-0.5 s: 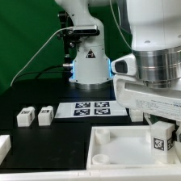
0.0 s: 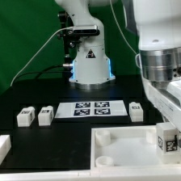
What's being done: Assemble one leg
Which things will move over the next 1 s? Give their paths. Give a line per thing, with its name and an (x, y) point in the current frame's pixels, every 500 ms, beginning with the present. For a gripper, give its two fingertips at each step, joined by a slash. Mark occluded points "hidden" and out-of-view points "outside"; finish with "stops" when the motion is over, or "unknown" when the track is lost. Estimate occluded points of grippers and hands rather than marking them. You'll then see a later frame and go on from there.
white square tabletop: (136, 149) (137, 145) (136, 149)
gripper: (172, 136)/(179, 144) outside outside

